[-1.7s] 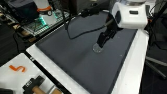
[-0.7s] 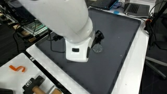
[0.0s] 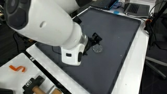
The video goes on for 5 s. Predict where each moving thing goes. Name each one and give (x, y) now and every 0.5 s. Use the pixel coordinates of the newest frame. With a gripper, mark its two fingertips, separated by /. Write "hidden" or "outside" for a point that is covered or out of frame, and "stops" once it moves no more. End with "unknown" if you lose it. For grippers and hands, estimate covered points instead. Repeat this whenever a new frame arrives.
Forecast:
gripper: (86, 54)/(97, 45) (87, 54)/(97, 45) (87, 55)/(97, 45) (88, 53)/(98, 42) (92, 50)/(100, 37) (94, 46)/(99, 34) (98, 41)/(98, 30) (99, 39)/(98, 29) (99, 42)/(97, 32) (99, 47)/(95, 37) (100, 49)/(97, 40)

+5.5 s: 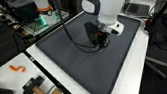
gripper: (100, 49)/(98, 45) (99, 47)/(99, 47) (99, 48)/(99, 47) (101, 49)/(98, 43) (102, 47)/(99, 38) (102, 43)/(100, 32) (100, 45)/(101, 32) (96, 48)/(100, 33) (94, 50)/(100, 35) (93, 51)/(101, 37) (94, 53)/(101, 39)

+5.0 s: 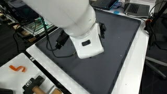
gripper: (94, 53)/(101, 39) (96, 54)/(103, 40) (100, 53)/(107, 40) (104, 49)/(109, 37) (110, 42)/(110, 34) (108, 38)/(108, 31) (107, 33)/(107, 28) (105, 32)/(106, 27) (105, 32)/(106, 28) (103, 31)/(104, 27) (103, 31)/(104, 27)

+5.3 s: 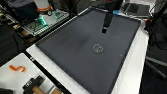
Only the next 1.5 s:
gripper: (104, 33)/(105, 28) (102, 35)/(104, 27) (100, 35)/(104, 26) (100, 35)/(104, 26)

